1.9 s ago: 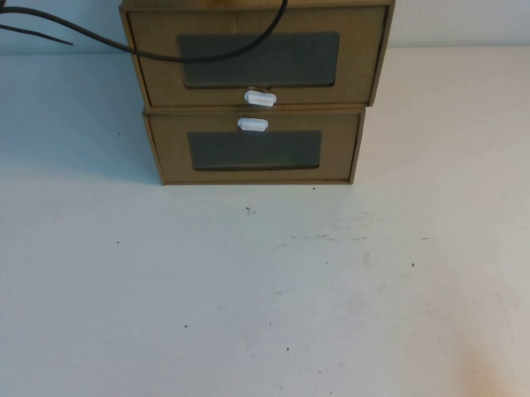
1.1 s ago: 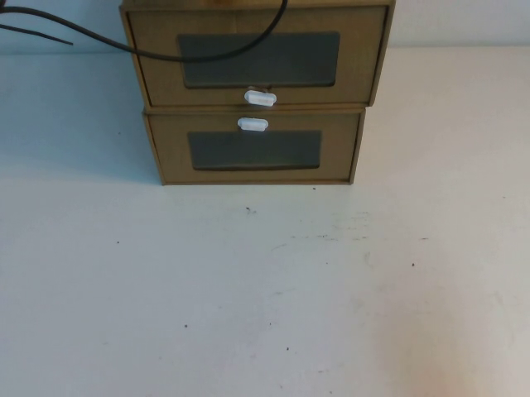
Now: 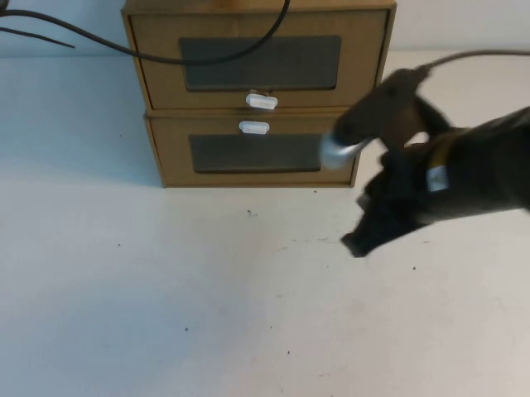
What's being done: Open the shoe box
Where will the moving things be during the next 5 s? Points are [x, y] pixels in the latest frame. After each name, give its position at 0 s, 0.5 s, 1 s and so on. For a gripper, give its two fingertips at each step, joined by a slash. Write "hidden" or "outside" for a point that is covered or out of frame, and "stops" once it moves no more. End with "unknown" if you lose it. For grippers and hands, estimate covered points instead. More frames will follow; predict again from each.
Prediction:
brown cardboard shoe box drawer: [260, 55] [260, 56] [262, 63] [262, 63] [262, 63] [262, 63] [262, 62] [262, 63] [262, 66] [262, 69] [262, 72]
right gripper: [361, 200]/[386, 159] [286, 178]/[311, 142] [260, 157]/[277, 132] [262, 141]/[276, 113] [264, 127]/[276, 98] [264, 123]/[275, 98] [265, 119]/[274, 99] [265, 116]/[271, 104] [265, 119]/[270, 109] [265, 124]/[270, 114] [265, 129]/[270, 119]

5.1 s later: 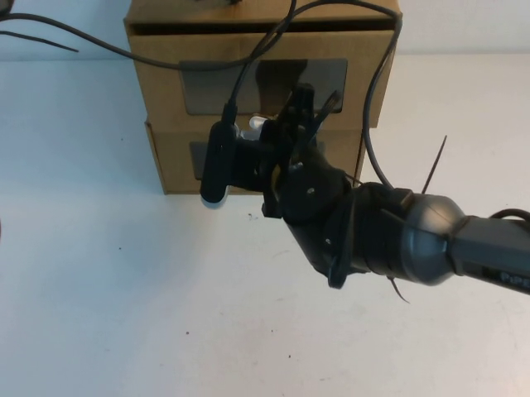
brown cardboard shoe box drawer: [263, 73] [258, 96] [254, 120] [253, 132] [254, 137] [255, 141] stops
left gripper: [233, 3]/[239, 1] outside outside outside outside outside outside outside outside [0, 321]/[1, 325] [7, 333]/[18, 335]
right gripper: [265, 130]/[270, 120] [262, 173]/[268, 163] [259, 216]/[266, 206] [267, 243]/[277, 225] [280, 258]/[296, 228] [294, 274]/[315, 231] [397, 318]/[443, 252] outside outside outside [527, 194]/[528, 124]

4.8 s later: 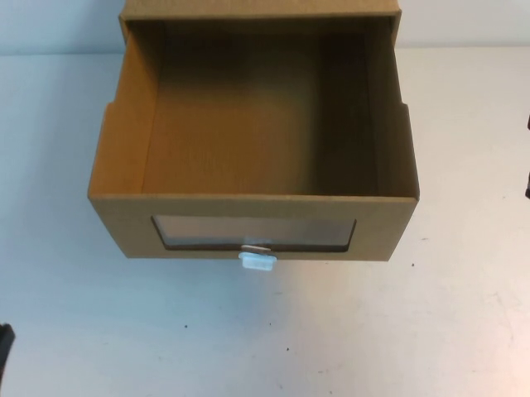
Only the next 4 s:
left gripper: [1, 326]/[10, 327] [17, 343]/[29, 347] [17, 343]/[29, 347] [17, 343]/[29, 347] [19, 346]/[31, 350] [22, 349]/[34, 353] [20, 349]/[32, 353] [12, 348]/[22, 350] [3, 348]/[12, 348]

